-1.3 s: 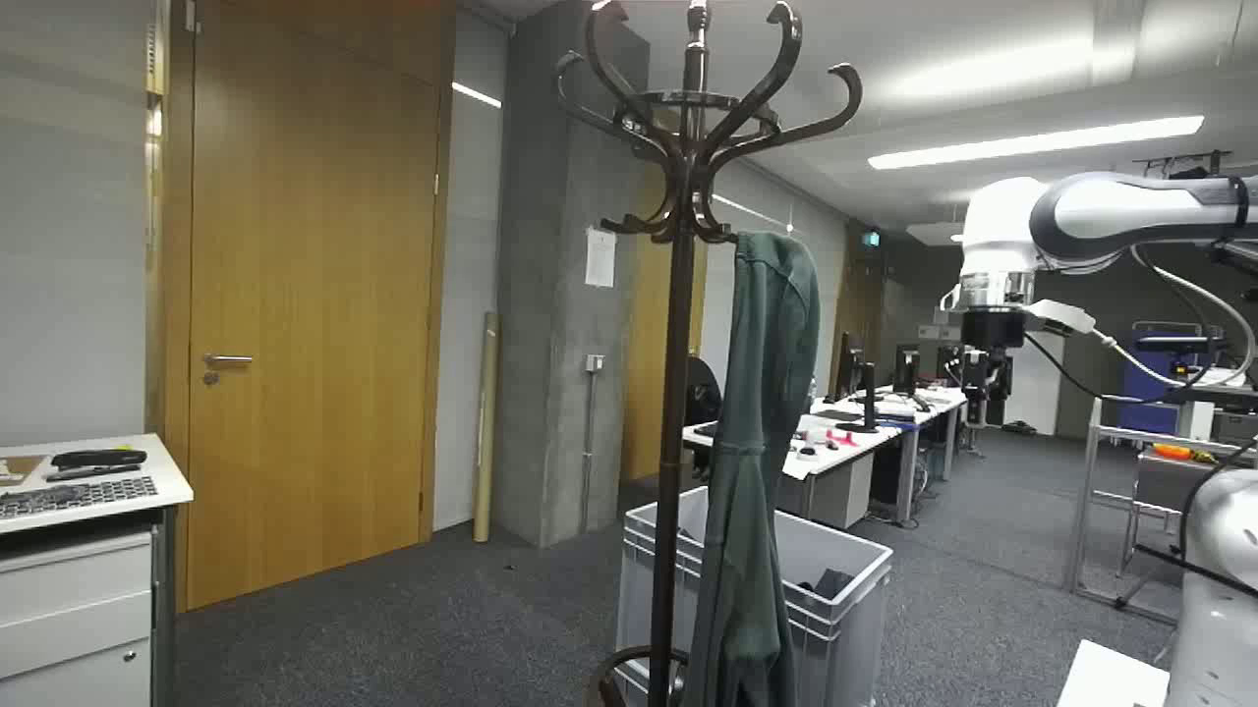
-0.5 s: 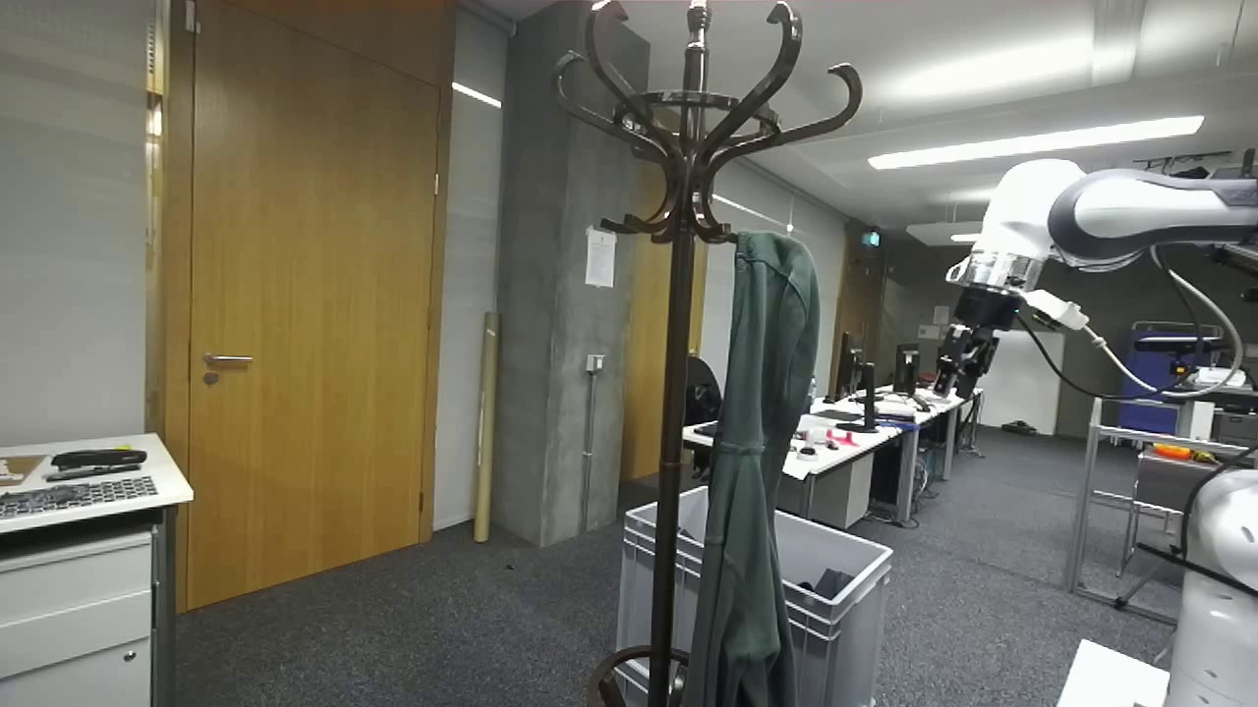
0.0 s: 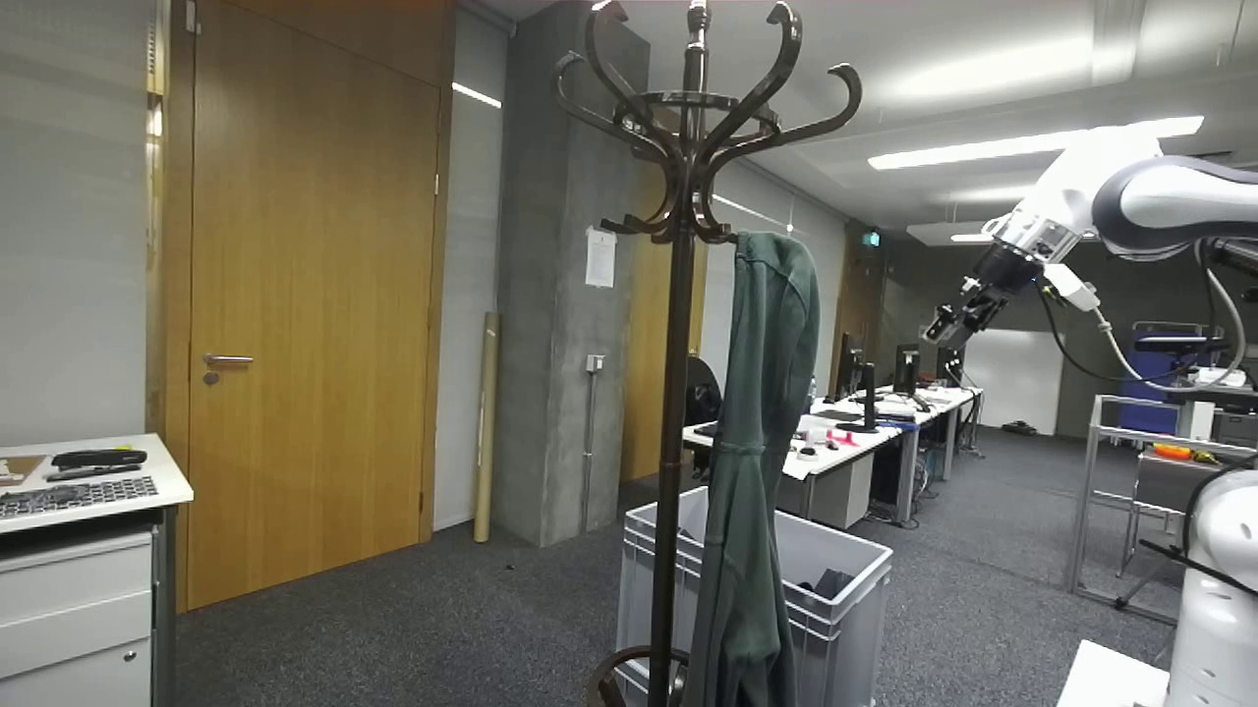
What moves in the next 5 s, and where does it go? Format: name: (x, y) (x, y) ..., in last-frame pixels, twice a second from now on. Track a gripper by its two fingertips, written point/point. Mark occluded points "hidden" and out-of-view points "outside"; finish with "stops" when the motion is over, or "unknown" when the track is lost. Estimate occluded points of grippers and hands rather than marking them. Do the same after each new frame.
gripper: (949, 346)/(929, 340) (951, 340)/(931, 333) (937, 309)/(919, 304) (923, 271)/(908, 267) (903, 257)/(890, 251) (880, 236)/(868, 230) (865, 207)/(855, 200) (860, 186)/(857, 178) (858, 166)/(861, 157) (854, 148)/(859, 136) (835, 139)/(839, 130)

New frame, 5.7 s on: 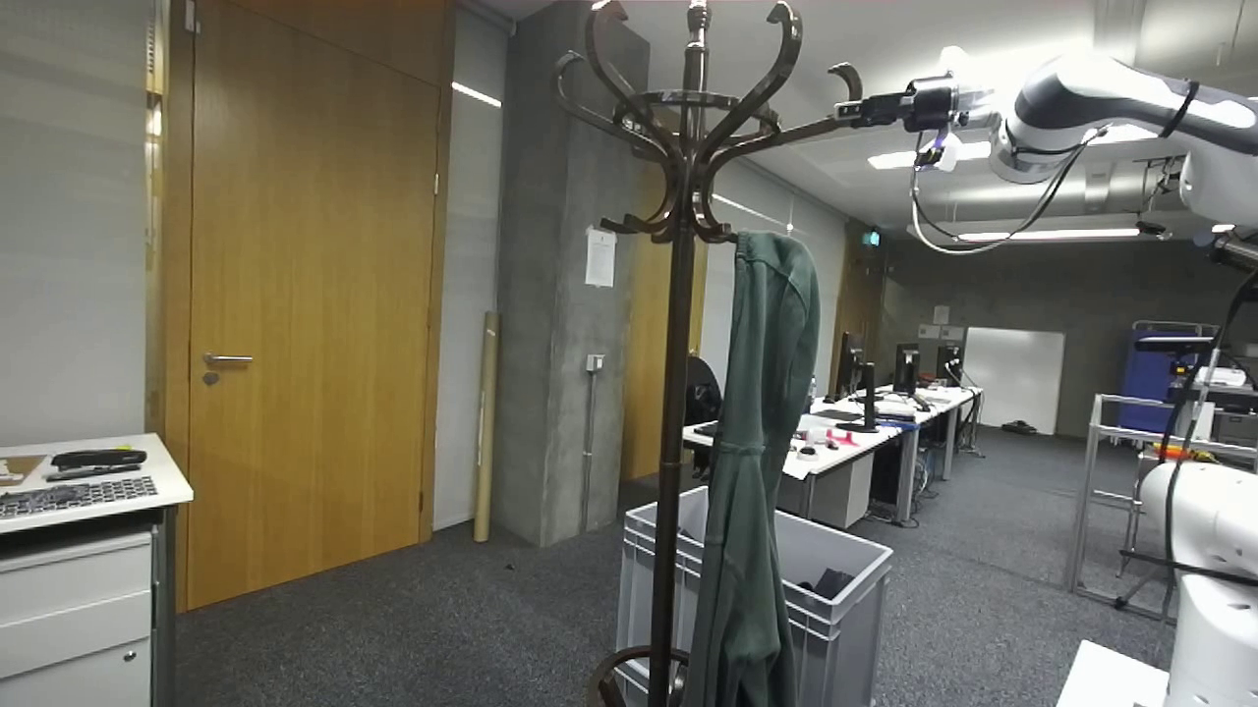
gripper: (827, 122)/(833, 114) (822, 116)/(833, 106) (822, 104)/(838, 92) (814, 84)/(835, 69) (797, 92)/(807, 84) (800, 90)/(799, 87) (819, 80)/(813, 78) (838, 78)/(825, 78) (863, 89)/(846, 91) (867, 122)/(856, 122) (873, 180)/(862, 178)

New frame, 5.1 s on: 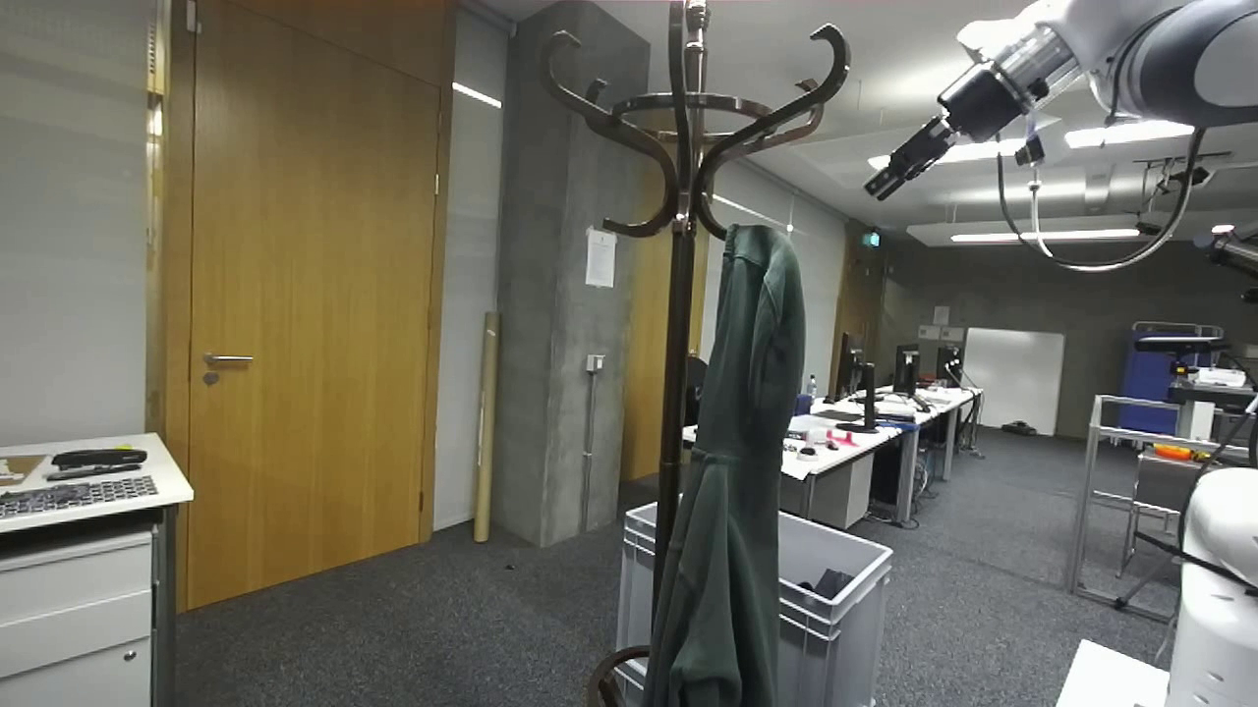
gripper: (875, 194)/(864, 193) (886, 232)/(878, 235) (882, 253)/(873, 255) (871, 274)/(860, 279) (870, 279)/(858, 286) (862, 297)/(842, 306) (854, 294)/(825, 300) (827, 274)/(797, 273) (797, 275)/(771, 272) stops

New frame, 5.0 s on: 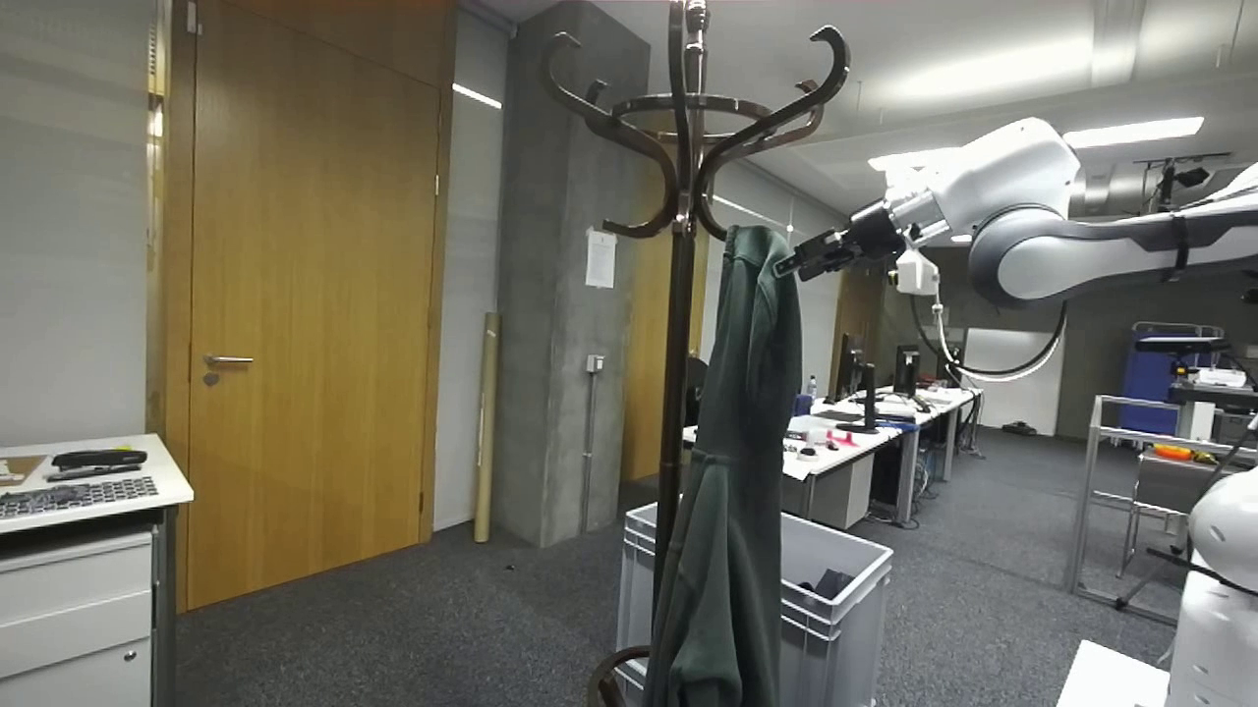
dark green hoodie: (731, 479) (731, 479) (731, 480) (731, 483) (735, 483) (753, 486) (808, 491) (869, 495) (879, 501) (888, 510) (906, 515)
gripper: (801, 272)/(777, 269) (799, 276)/(776, 273) (789, 287)/(767, 284) (777, 292)/(758, 290) (766, 286)/(760, 285) (785, 265)/(784, 265) (829, 257)/(827, 258) (881, 254)/(878, 255) (899, 273)/(897, 273) (912, 293)/(910, 293) (907, 302)/(905, 302)

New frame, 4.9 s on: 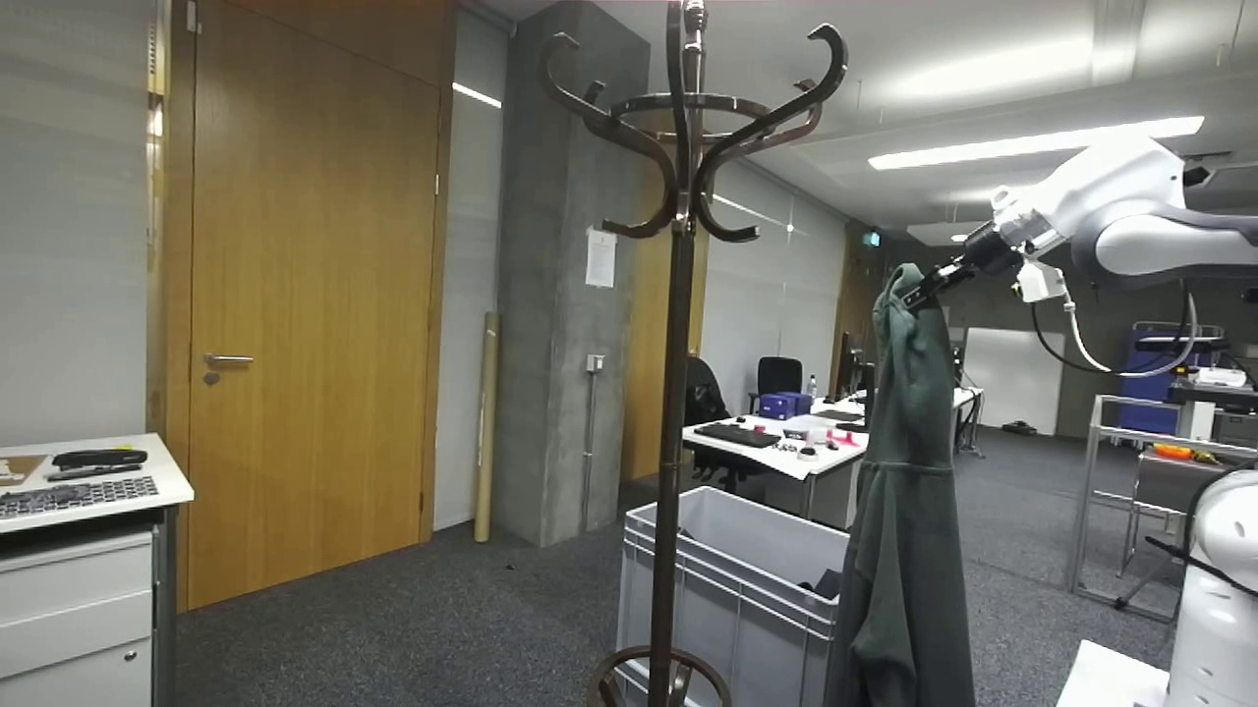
dark green hoodie: (908, 515) (894, 515) (884, 515) (900, 515) (894, 515) (888, 516) (888, 518) (856, 518) (843, 516) stops
gripper: (907, 302)/(905, 303) (907, 302)/(905, 302) (907, 302)/(905, 302) (907, 302)/(905, 302) (907, 302)/(905, 302) (907, 302)/(905, 302) (900, 313)/(898, 314) (871, 300)/(869, 300) (861, 290)/(858, 290) (860, 279)/(857, 279) (862, 265)/(859, 264)

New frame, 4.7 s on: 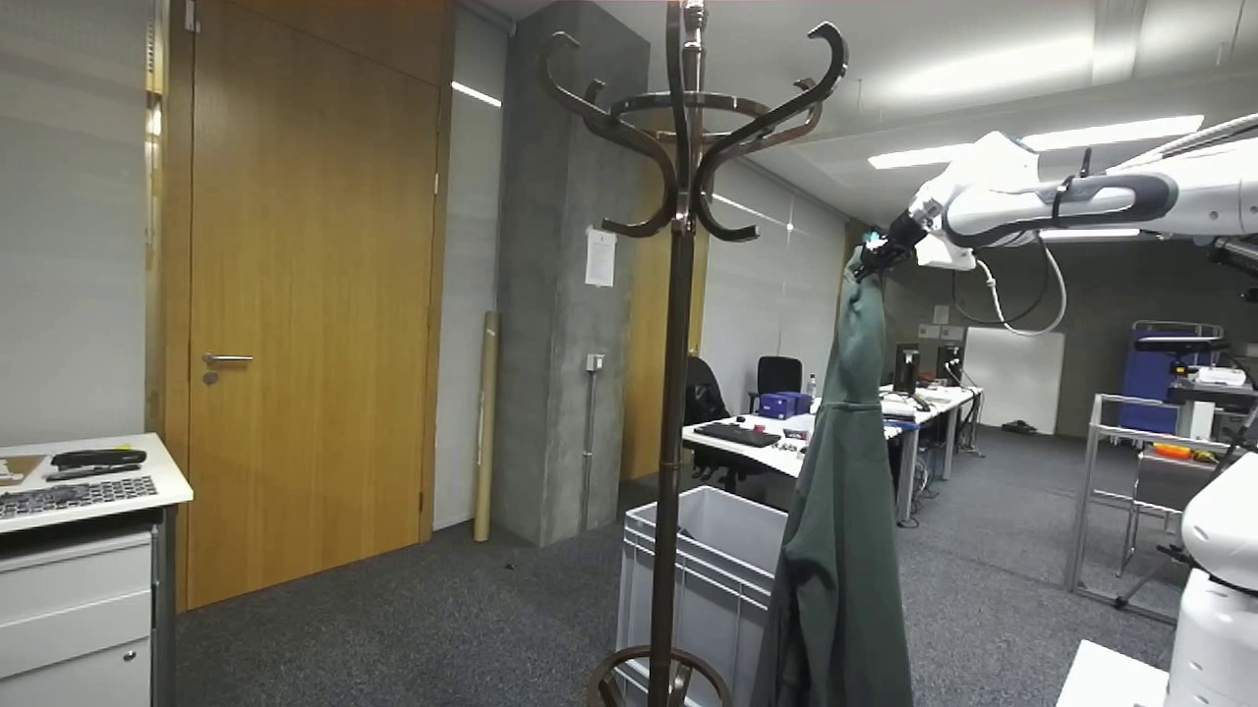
dark green hoodie: (843, 513) (843, 509) (840, 499) (837, 490) (831, 504) (819, 530) (813, 541) (810, 547) (805, 552) (801, 562) (798, 571)
gripper: (860, 277)/(857, 276) (863, 258)/(860, 258) (859, 235)/(856, 234) (853, 222)/(850, 221) (854, 236)/(851, 235) (819, 292)/(816, 292) (807, 316)/(804, 315) (803, 327)/(800, 327) (791, 338)/(788, 337) (788, 351)/(785, 350) (788, 371)/(785, 370)

